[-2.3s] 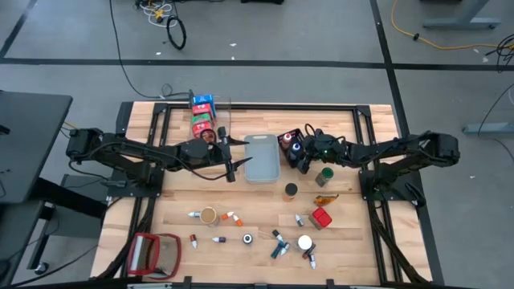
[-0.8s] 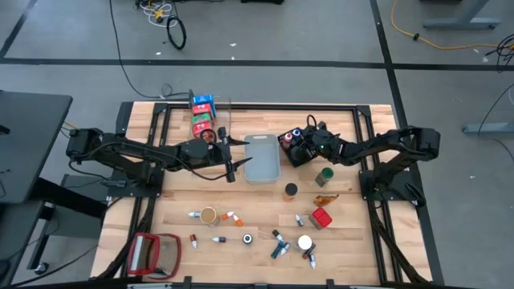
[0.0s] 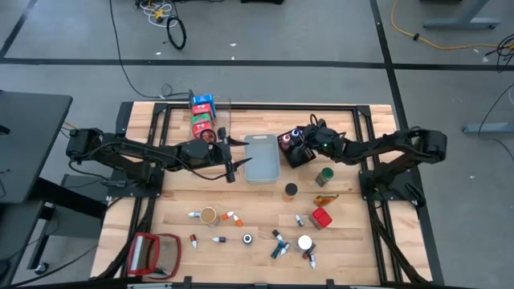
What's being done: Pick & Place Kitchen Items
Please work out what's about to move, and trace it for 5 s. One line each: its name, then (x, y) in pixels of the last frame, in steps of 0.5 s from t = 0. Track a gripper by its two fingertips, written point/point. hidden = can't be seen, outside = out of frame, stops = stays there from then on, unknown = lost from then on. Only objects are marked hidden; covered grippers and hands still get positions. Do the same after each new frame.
dark gray bottle with white cap: (247, 239) (247, 239) (247, 239) (247, 239) (248, 239) (249, 238) (247, 240) (247, 241) (247, 241) (254, 228) (267, 188)
robot's left gripper: (249, 144)/(252, 158) (252, 161)/(251, 175) (245, 208)/(235, 222) (256, 223)/(248, 237) (255, 234)/(247, 247) (256, 237)/(248, 250) (256, 237)/(248, 250) (253, 237)/(246, 250) (253, 238)/(246, 250) (256, 236)/(252, 243) (274, 176)/(273, 184)
robot's right gripper: (289, 135)/(297, 127) (292, 136)/(298, 127) (290, 152)/(292, 140) (290, 160)/(291, 148) (291, 167)/(290, 154) stops

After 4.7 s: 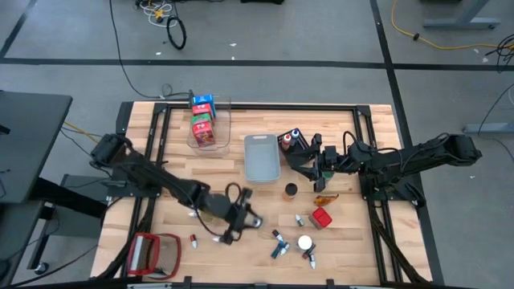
dark gray bottle with white cap: (256, 222) (274, 165) (273, 158) (273, 155) (273, 154) (272, 154) (274, 152) (287, 139) (301, 138) stops
robot's left gripper: (262, 218)/(259, 227) (279, 161)/(279, 169) (278, 150)/(278, 158) (279, 150)/(279, 158) (276, 151)/(277, 159) (276, 149)/(277, 157) (275, 146)/(276, 158) (260, 131)/(265, 146) (234, 115)/(241, 130) stops
robot's right gripper: (291, 167)/(291, 154) (291, 166)/(291, 153) (288, 161)/(291, 148) (275, 167)/(277, 150) (269, 163)/(271, 150) (270, 159)/(272, 150) (270, 159)/(272, 150) (282, 143)/(286, 136) (297, 143)/(302, 137) stops

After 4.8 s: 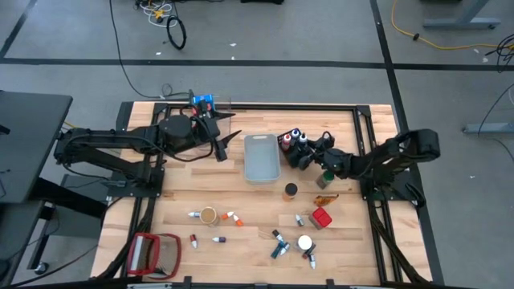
robot's left gripper: (235, 115)/(241, 130) (235, 115)/(241, 130) (235, 115)/(241, 131) (235, 115)/(241, 131) (235, 115)/(241, 131) (234, 117)/(240, 133) (234, 117)/(240, 133) (234, 117)/(240, 133) (234, 118)/(240, 133) (221, 115)/(228, 129) (215, 127)/(221, 140)
robot's right gripper: (298, 144)/(303, 140) (296, 143)/(301, 138) (296, 145)/(300, 140) (295, 146)/(300, 141) (295, 144)/(302, 136) (296, 140)/(300, 137) (297, 137)/(301, 134) (296, 140)/(300, 135) (295, 137)/(301, 129) (299, 139)/(303, 129) (286, 173)/(285, 159)

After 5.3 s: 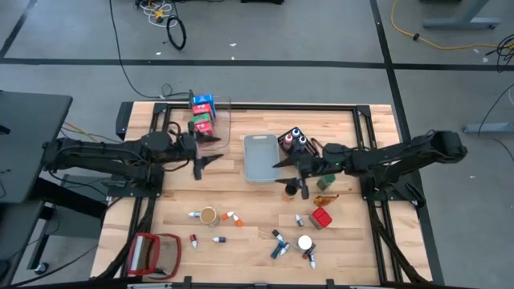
orange spice jar with black lid: (290, 192) (290, 192) (290, 192) (290, 192) (290, 192) (290, 192) (290, 192) (289, 192) (288, 191) (282, 184) (269, 160)
robot's left gripper: (221, 140)/(224, 155) (223, 163)/(220, 178) (224, 158)/(221, 173) (223, 151)/(223, 166) stops
robot's right gripper: (275, 181)/(273, 167) (266, 187)/(264, 175) (271, 202)/(266, 190) (281, 205)/(278, 192) (283, 200)/(280, 185) (286, 195)/(284, 180) (290, 192)/(289, 179) (286, 191)/(285, 180) (281, 191)/(280, 180) (275, 187)/(274, 176) (262, 156)/(263, 144)

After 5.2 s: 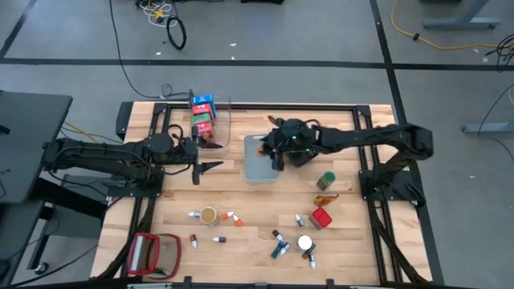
jar with tan lid: (209, 216) (209, 216) (209, 216) (209, 216) (209, 216) (209, 216) (209, 216) (209, 216) (210, 216) (210, 216) (221, 198)
robot's left gripper: (223, 147)/(224, 162) (223, 147)/(224, 162) (223, 147)/(224, 162) (223, 147)/(224, 162) (223, 147)/(224, 162) (221, 139)/(224, 153) (223, 173)/(217, 187) (219, 200)/(210, 214) (223, 207)/(212, 224) (220, 210)/(210, 226) (221, 209)/(213, 223)
robot's right gripper: (259, 152)/(261, 141) (262, 148)/(264, 139) (260, 150)/(262, 141) (260, 148)/(263, 135) (257, 152)/(259, 137) (252, 179)/(251, 163) (252, 190)/(250, 174) (251, 187)/(250, 171) stops

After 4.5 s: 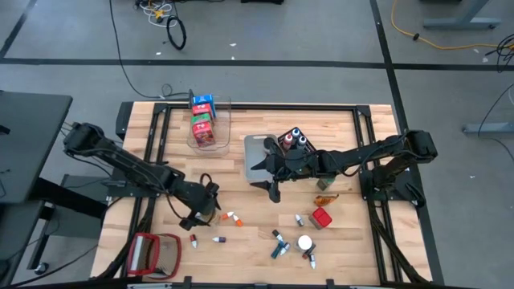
jar with tan lid: (210, 216) (221, 198) (231, 179) (243, 161) (253, 146) (252, 142) stops
robot's left gripper: (220, 210)/(210, 226) (221, 209)/(213, 223) (238, 179)/(237, 195) (249, 148)/(253, 163) (255, 140)/(260, 153) (253, 136)/(259, 149) (251, 128)/(259, 144) (245, 119)/(253, 136) (229, 116)/(236, 136) (235, 131)/(236, 153) (232, 132)/(234, 153)
robot's right gripper: (250, 184)/(251, 169) (250, 184)/(251, 169) (254, 184)/(254, 169) (275, 164)/(279, 148) (275, 168)/(278, 153) (275, 169)/(278, 153) (274, 170)/(277, 154) (274, 170)/(277, 155) (269, 162)/(273, 146) (270, 161)/(275, 145) (290, 160)/(297, 147)

